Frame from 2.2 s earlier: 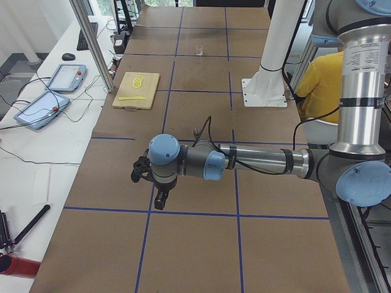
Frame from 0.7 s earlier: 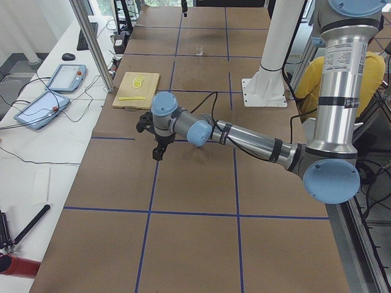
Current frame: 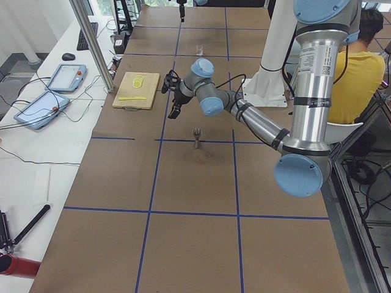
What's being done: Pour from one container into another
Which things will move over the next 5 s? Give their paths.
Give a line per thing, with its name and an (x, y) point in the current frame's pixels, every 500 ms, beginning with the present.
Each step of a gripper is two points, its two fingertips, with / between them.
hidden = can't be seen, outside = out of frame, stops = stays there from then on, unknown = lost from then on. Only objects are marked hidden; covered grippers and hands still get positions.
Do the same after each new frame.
robot's left gripper: (169, 119)/(174, 104) (181, 118)/(182, 104) (193, 117)/(193, 103) (203, 123)/(203, 110) (209, 134)/(209, 121) (209, 142)/(209, 130) (209, 145)/(208, 132) (201, 147)/(200, 135) (196, 148)/(196, 137) (195, 147)/(195, 138) (194, 144)/(194, 139)

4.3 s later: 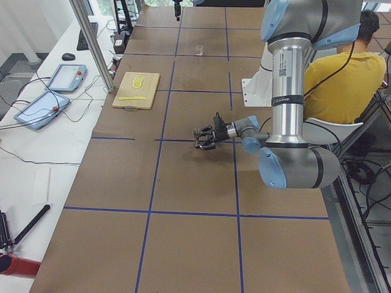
steel jigger: (197, 138) (196, 135) (195, 132) (195, 129) (195, 123) (195, 116) (195, 114) (195, 113) (195, 111) stops
robot's left gripper: (196, 148)/(195, 137) (195, 146)/(194, 139) (194, 141)/(193, 138) (193, 133)/(193, 130) (192, 123)/(193, 121) (193, 119)/(193, 116) (192, 117)/(193, 114) (192, 116)/(193, 113) (193, 114)/(193, 111) stops
robot's right gripper: (179, 23)/(177, 19) (178, 23)/(177, 19) (178, 23)/(177, 19) (177, 22)/(176, 19) (181, 31)/(180, 27) (194, 41)/(194, 38) (201, 43)/(200, 38) (205, 48)/(205, 42) (203, 56)/(204, 49) (202, 56)/(203, 50) (199, 56)/(200, 50)

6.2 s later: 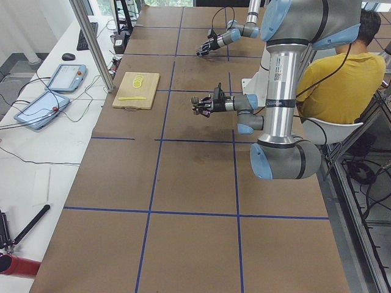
steel jigger: (195, 106) (195, 99) (194, 92) (187, 86) (187, 81) (188, 77) (189, 75) stops
small clear glass cup: (199, 50) (193, 48) (189, 47) (188, 49) (189, 48) (190, 47) (188, 47) stops
robot's left gripper: (193, 109)/(193, 106) (193, 102)/(194, 100) (192, 96)/(193, 94) (186, 90)/(187, 88) (184, 80)/(186, 79) (186, 80)/(188, 78) (188, 77)/(190, 76) stops
robot's right gripper: (197, 55)/(198, 52) (191, 51)/(192, 47) (187, 53)/(186, 48) (186, 54)/(185, 50) (188, 54)/(186, 49) (188, 53)/(186, 47) (186, 52)/(184, 46) (185, 54)/(183, 47) stops

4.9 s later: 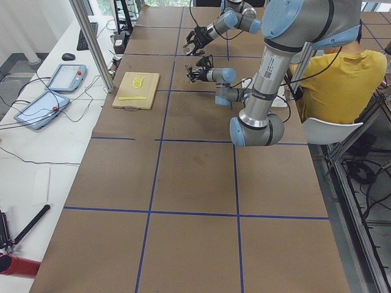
steel jigger: (189, 73) (189, 73) (189, 72) (189, 72) (189, 72) (189, 72) (189, 71) (189, 71) (187, 70) (184, 69) (182, 76)
robot's right gripper: (187, 56)/(183, 49) (187, 56)/(183, 48) (185, 56)/(181, 49) (185, 55)/(181, 48) (185, 54)/(180, 47) (185, 53)/(180, 46) (185, 53)/(180, 46) (185, 53)/(180, 47) (184, 54)/(180, 47) (185, 50)/(181, 42) (183, 48)/(183, 42)

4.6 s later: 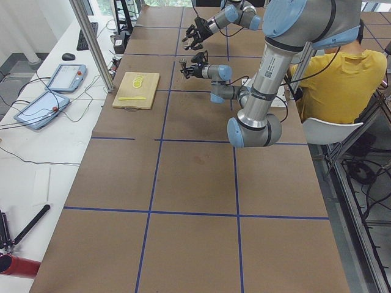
steel jigger: (183, 69) (182, 77) (180, 96) (183, 122) (189, 135) (192, 140) (196, 144) (198, 146) stops
small clear glass cup: (185, 44) (186, 42) (187, 40) (188, 38) (189, 37) (189, 38) (189, 38) (189, 38) (191, 40) (194, 44) (197, 45)
robot's left gripper: (182, 72)/(184, 70) (180, 77)/(183, 75) (176, 98)/(177, 96) (180, 128)/(181, 125) (187, 143)/(187, 140) (193, 146)/(193, 143) (194, 147)/(195, 144) (195, 149)/(196, 145) (196, 152)/(199, 142) (203, 156)/(207, 143) (216, 166)/(222, 152)
robot's right gripper: (185, 50)/(182, 42) (183, 47)/(183, 42) (184, 44)/(185, 40) (186, 41)/(188, 38) (187, 42)/(189, 38) (187, 42)/(189, 39) (187, 42)/(189, 39) (187, 43)/(189, 39) (187, 43)/(190, 40) (192, 49)/(194, 46) (197, 52)/(199, 49)

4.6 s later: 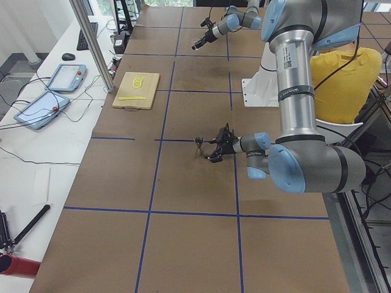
small clear glass cup: (195, 45) (197, 45) (200, 46) (202, 47) (204, 49) (205, 51) stops
robot's left gripper: (205, 157)/(210, 143) (218, 170)/(223, 156) (216, 181)/(224, 168) (205, 185)/(215, 172) (201, 180)/(212, 167) (201, 179)/(212, 166) (200, 178)/(211, 166) (200, 178)/(210, 165) (199, 178)/(210, 165) (200, 181)/(210, 168) (190, 194)/(202, 182)
robot's right gripper: (193, 49)/(195, 46) (198, 52)/(200, 49) (200, 53)/(203, 50) (200, 51)/(203, 48) (203, 53)/(205, 50) (204, 55)/(206, 52) (204, 56)/(207, 51) (210, 56)/(212, 50) (217, 52)/(218, 44) (214, 46)/(213, 37) (204, 31)/(200, 22)

